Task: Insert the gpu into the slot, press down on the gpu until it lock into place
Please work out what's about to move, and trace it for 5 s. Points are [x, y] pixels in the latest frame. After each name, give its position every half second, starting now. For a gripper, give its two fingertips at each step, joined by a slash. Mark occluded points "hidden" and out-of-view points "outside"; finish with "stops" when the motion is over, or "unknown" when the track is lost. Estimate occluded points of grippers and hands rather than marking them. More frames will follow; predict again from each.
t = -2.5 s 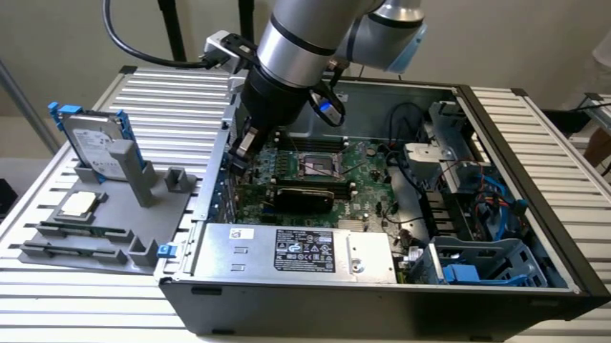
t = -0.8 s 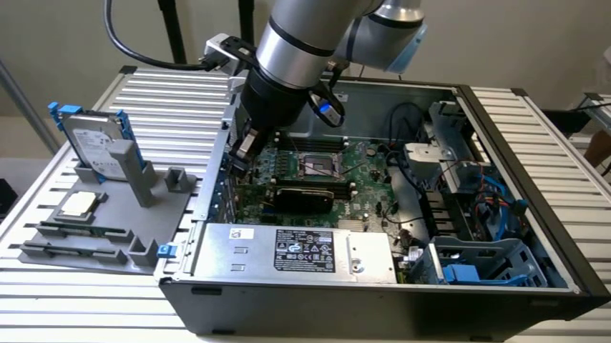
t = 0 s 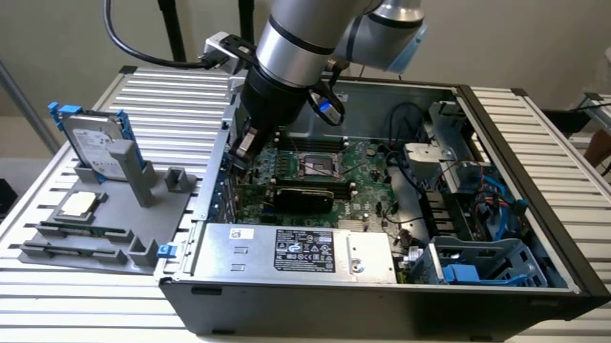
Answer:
gripper: [239, 171]/[239, 171] [241, 170]/[241, 170] [245, 169]/[245, 170] [250, 169]/[250, 169] [255, 169]/[255, 169] [261, 170]/[260, 170] [265, 171]/[265, 171] [269, 171]/[269, 171] [273, 171]/[273, 171] [277, 169]/[277, 169] [281, 168]/[281, 168]

